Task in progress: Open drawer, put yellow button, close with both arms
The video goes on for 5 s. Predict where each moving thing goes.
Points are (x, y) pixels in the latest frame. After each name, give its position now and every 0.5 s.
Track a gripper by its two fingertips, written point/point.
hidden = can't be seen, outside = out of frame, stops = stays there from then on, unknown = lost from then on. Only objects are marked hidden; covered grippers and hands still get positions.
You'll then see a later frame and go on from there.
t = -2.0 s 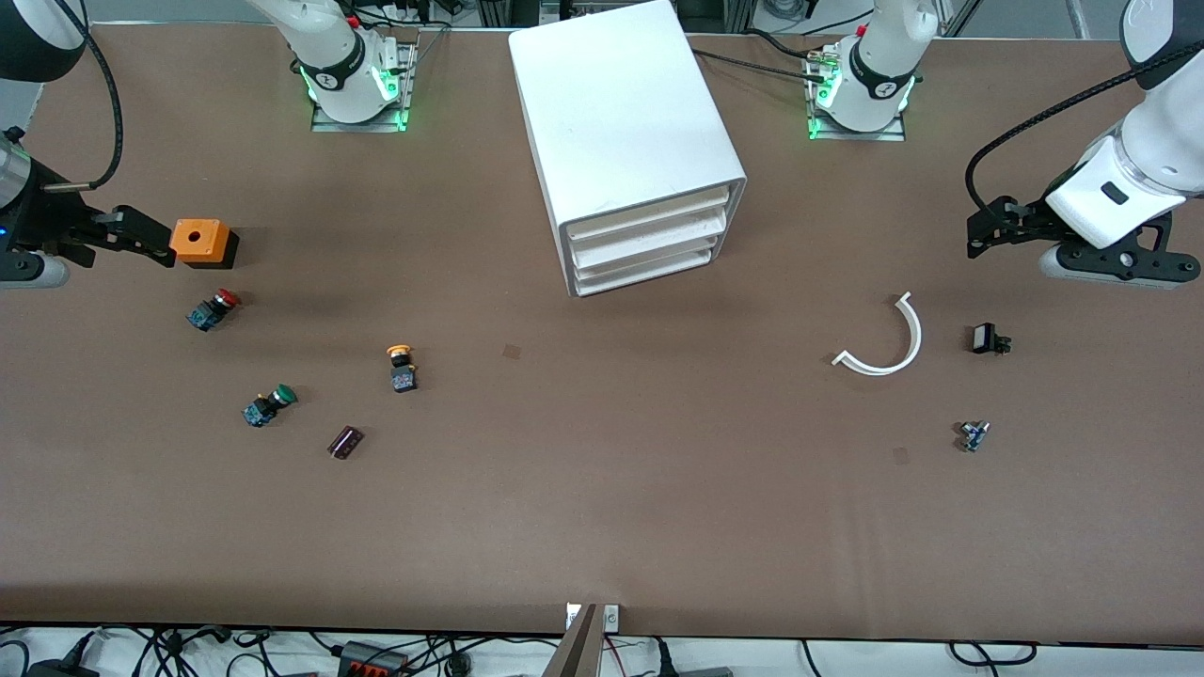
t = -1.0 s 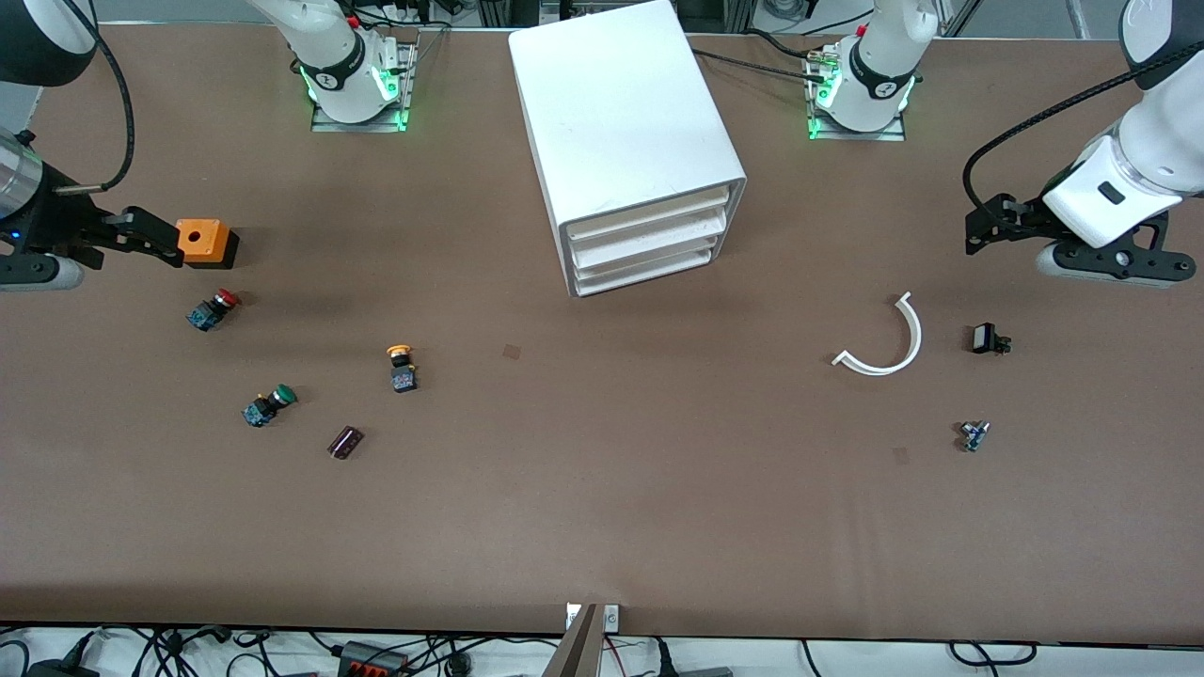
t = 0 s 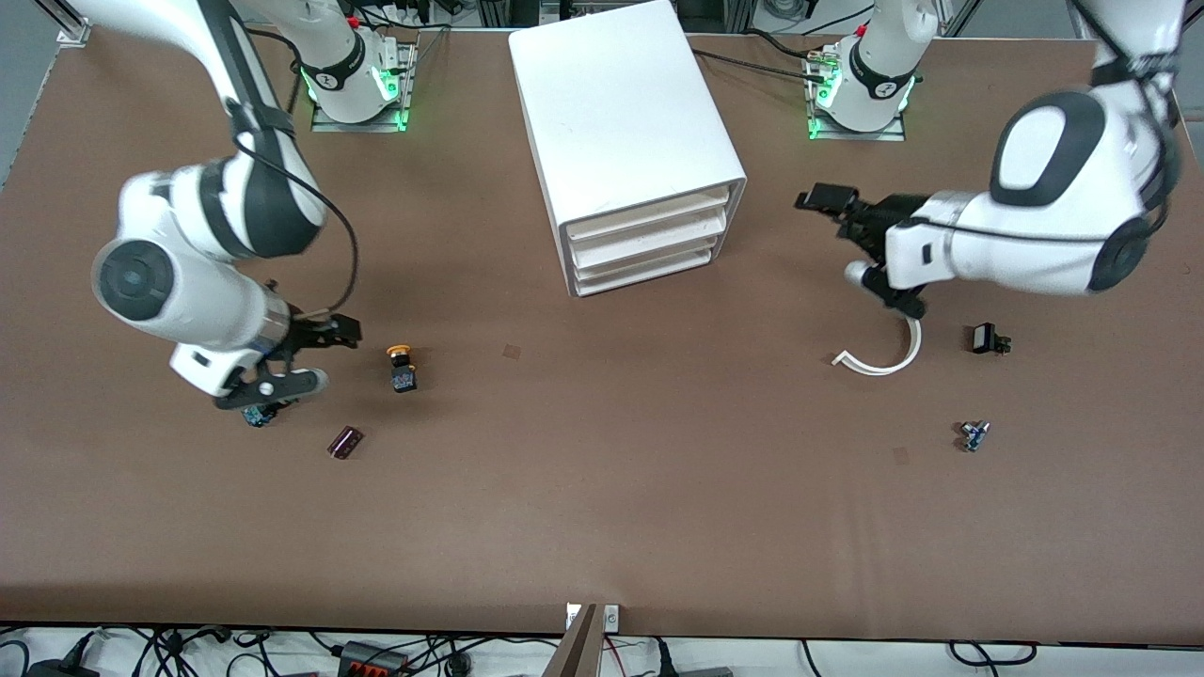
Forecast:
white drawer: (647, 209) (647, 209) (647, 209) (647, 209) (647, 209) (652, 227) (658, 248) stops
robot's left gripper: (799, 199)/(838, 227) (720, 232)/(738, 266) (690, 213)/(699, 245) (686, 201)/(690, 225) (678, 201)/(679, 207) (683, 225)/(683, 231) (698, 282)/(698, 288) (709, 294)/(712, 319) (769, 277)/(787, 312) (823, 279)/(866, 304) (880, 308)/(936, 330)
robot's right gripper: (290, 354)/(349, 342) (338, 371)/(390, 358) (366, 378)/(416, 364) (375, 379)/(423, 366) (382, 378)/(425, 366) (394, 376)/(416, 370) (392, 387)/(415, 380) (393, 374)/(420, 364) (484, 309)/(513, 298) (578, 270)/(607, 259) (641, 259)/(668, 250)

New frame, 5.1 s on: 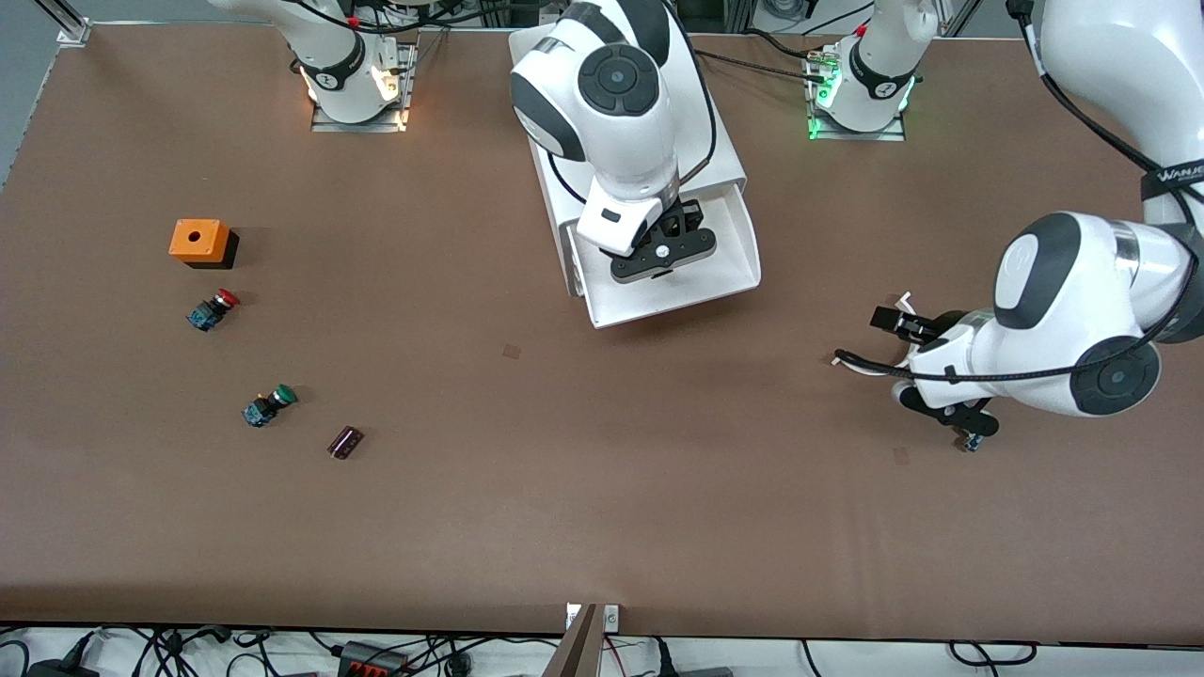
yellow push button: hidden hidden hidden hidden hidden (651, 261) (643, 240) (636, 212) hidden hidden hidden
white drawer: (662, 256) (662, 256) (662, 256) (662, 256) (662, 256) (662, 256) (657, 243) (651, 223) (648, 212) stops
robot's left gripper: (878, 319)/(934, 340) (875, 326)/(931, 346) (874, 328)/(931, 345) (832, 344)/(889, 346) (735, 354)/(793, 350) (675, 335)/(730, 330) (658, 298)/(712, 293) (644, 260)/(698, 254) (644, 244)/(697, 238) (638, 233)/(691, 229) (668, 266)/(723, 261)
robot's right gripper: (641, 261)/(668, 252) (639, 269)/(665, 263) (629, 268)/(680, 258) (553, 295)/(619, 289) (353, 376)/(424, 368) (212, 369)/(286, 369) (143, 371)/(219, 371) (108, 351)/(185, 353) (56, 294)/(136, 296) (78, 278)/(154, 279) (92, 266)/(166, 267)

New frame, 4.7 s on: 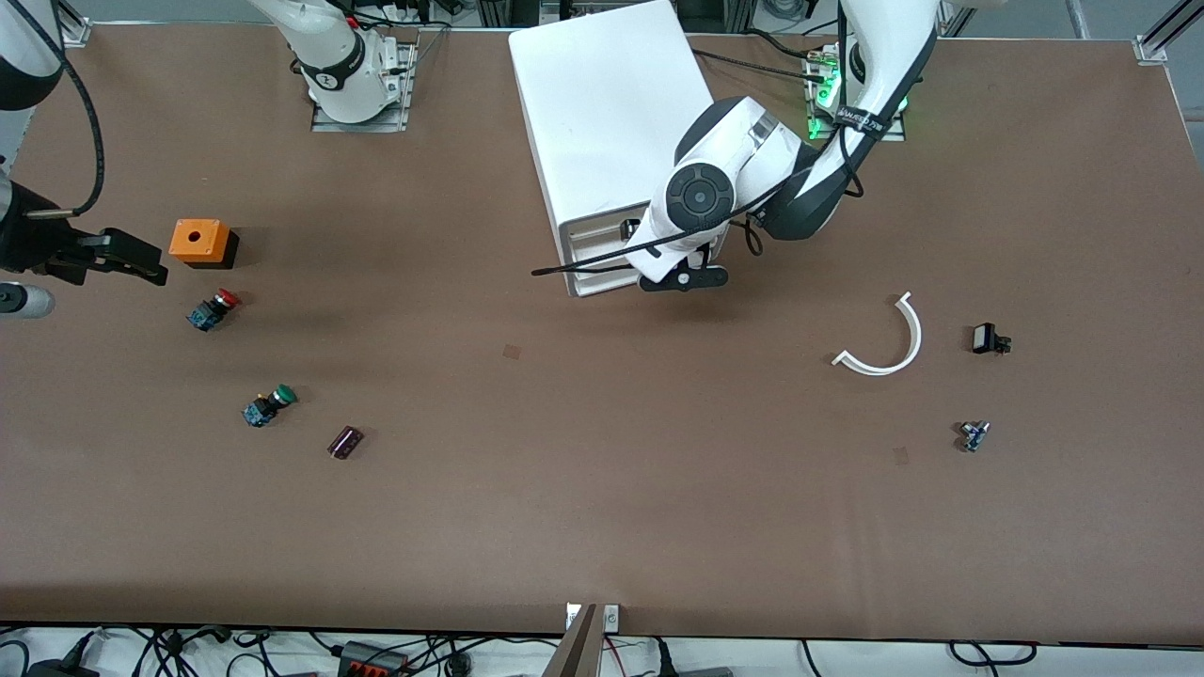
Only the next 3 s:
robot's left gripper: (639, 233)/(692, 229) (703, 294)/(761, 287) (848, 322)/(917, 326) (951, 305)/(1025, 309) (966, 297)/(1039, 300) (967, 274)/(1040, 276) (966, 272)/(1039, 274)
robot's right gripper: (87, 277)/(162, 278) (91, 264)/(166, 265) (91, 264)/(166, 265) (92, 255)/(166, 255) (95, 246)/(169, 247) stops

